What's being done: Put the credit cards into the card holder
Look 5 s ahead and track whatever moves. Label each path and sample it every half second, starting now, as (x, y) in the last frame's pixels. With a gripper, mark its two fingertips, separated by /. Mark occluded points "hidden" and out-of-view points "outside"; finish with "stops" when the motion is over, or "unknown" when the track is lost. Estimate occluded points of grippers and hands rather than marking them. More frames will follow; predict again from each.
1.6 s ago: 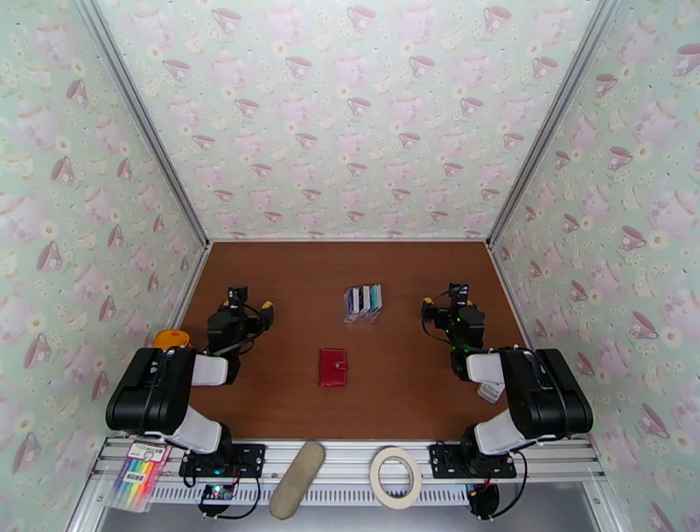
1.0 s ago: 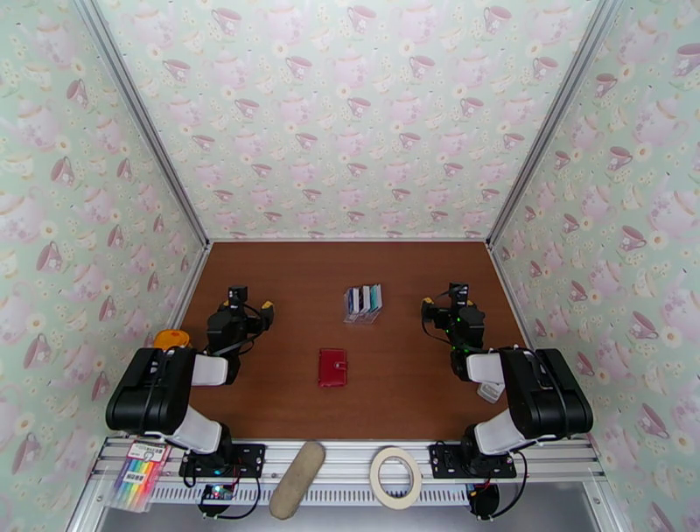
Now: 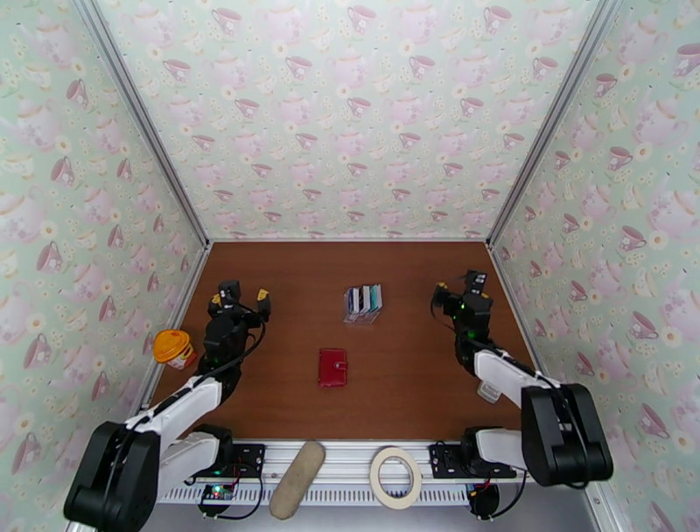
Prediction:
left gripper: (264, 290)/(215, 296) (289, 310)/(261, 316) (314, 330)/(306, 336) (323, 345)/(323, 350) (324, 350)/(324, 355) stops
right gripper: (440, 284)/(485, 294) (404, 308)/(442, 316) (368, 333)/(400, 337) (334, 357)/(359, 360) (325, 365)/(345, 368) (328, 367)/(342, 369) (330, 367)/(343, 368) (333, 367)/(343, 368) (335, 367)/(342, 368) (336, 366)/(341, 367) (340, 364)/(343, 366)

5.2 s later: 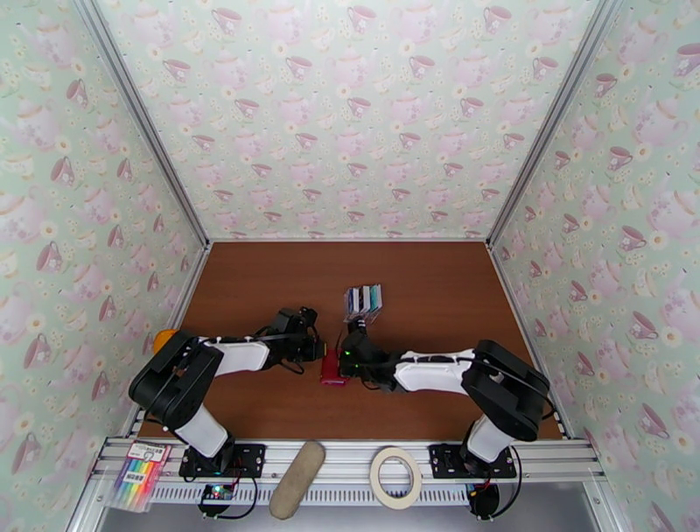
red card holder wallet: (334, 367) (335, 367) (338, 366) (340, 366) (340, 367) (340, 369) (340, 369) (342, 369) (343, 368) (348, 366) (350, 365)
left gripper: (326, 350)/(326, 355) (327, 350)/(327, 355) (328, 351)/(328, 355) (328, 351)/(328, 356) (329, 352)/(329, 356) (330, 355)/(330, 359) (327, 365)/(327, 369) (329, 366)/(329, 370) (330, 365)/(330, 369) (336, 359)/(335, 363) (334, 355)/(334, 360)
right gripper: (342, 363)/(345, 366) (351, 363)/(353, 367) (358, 364)/(360, 367) (363, 365)/(366, 368) (361, 365)/(366, 368) (354, 362)/(357, 367) (346, 362)/(348, 367) (348, 365)/(350, 369) (348, 365)/(350, 369) (346, 360)/(348, 364) (343, 355)/(343, 359)

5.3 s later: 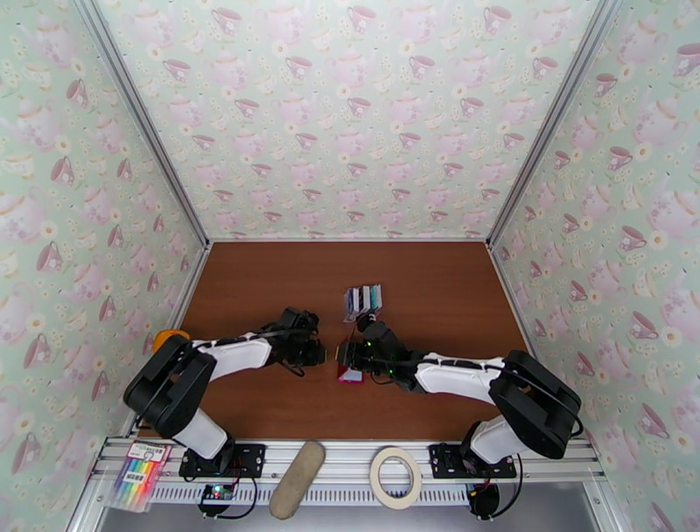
right gripper: (338, 353)/(338, 357) (330, 348)/(329, 353) (326, 347)/(325, 351) (330, 349)/(329, 353) (334, 350)/(334, 355) (335, 350)/(335, 355) (339, 349)/(339, 354) (347, 346)/(348, 351) (355, 344)/(356, 348) stops

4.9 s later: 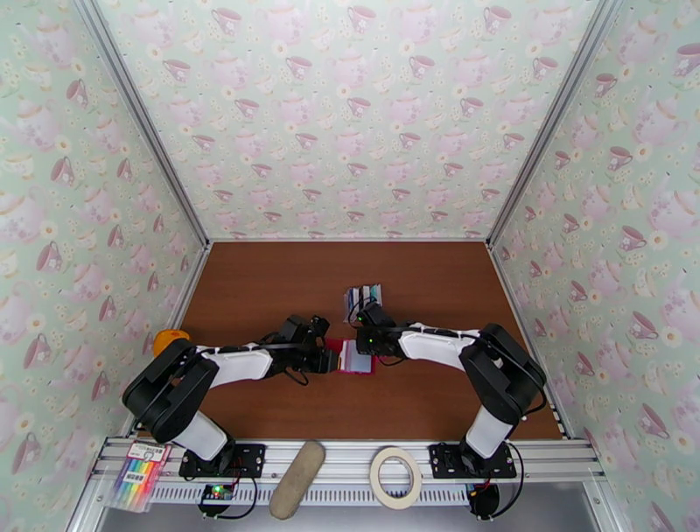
left gripper: (338, 361)/(338, 366) (343, 360)/(343, 365) (345, 359)/(345, 363) (344, 359)/(343, 364) (342, 360)/(341, 365) (341, 360)/(340, 364) (341, 359)/(340, 364) (330, 356)/(329, 361) (326, 343)/(326, 347) (343, 314)/(343, 318) (349, 305)/(349, 309)
right gripper: (357, 345)/(358, 349) (353, 345)/(353, 349) (348, 345)/(348, 349) (343, 345)/(343, 349) (343, 342)/(343, 347) (344, 340)/(344, 345) (343, 346)/(343, 350) (340, 346)/(340, 350) (341, 340)/(341, 345) (352, 318)/(355, 322) (370, 302)/(375, 303)

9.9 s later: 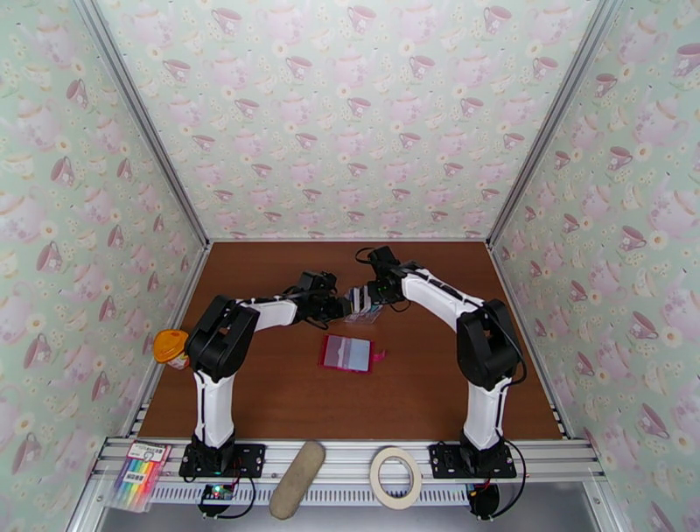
teal credit card: (374, 297) (373, 297) (371, 296) (368, 293) (366, 291) hidden hidden hidden (354, 344) (354, 348) (358, 352)
left gripper: (352, 306)/(352, 311) (352, 306)/(352, 311) (352, 307)/(352, 311) (351, 307)/(351, 312) (349, 313)/(349, 317) (342, 325)/(342, 329) (337, 337)/(337, 341) (335, 345)/(335, 349) (332, 353)/(332, 357) stops
right gripper: (372, 297)/(377, 297) (370, 297)/(375, 297) (369, 296)/(372, 296) (367, 293)/(370, 293) (364, 298)/(367, 298) (360, 314)/(364, 314) (358, 329)/(361, 329) (357, 339)/(360, 340) (357, 349)/(359, 351) (357, 352)/(359, 355) (360, 355)/(361, 358)

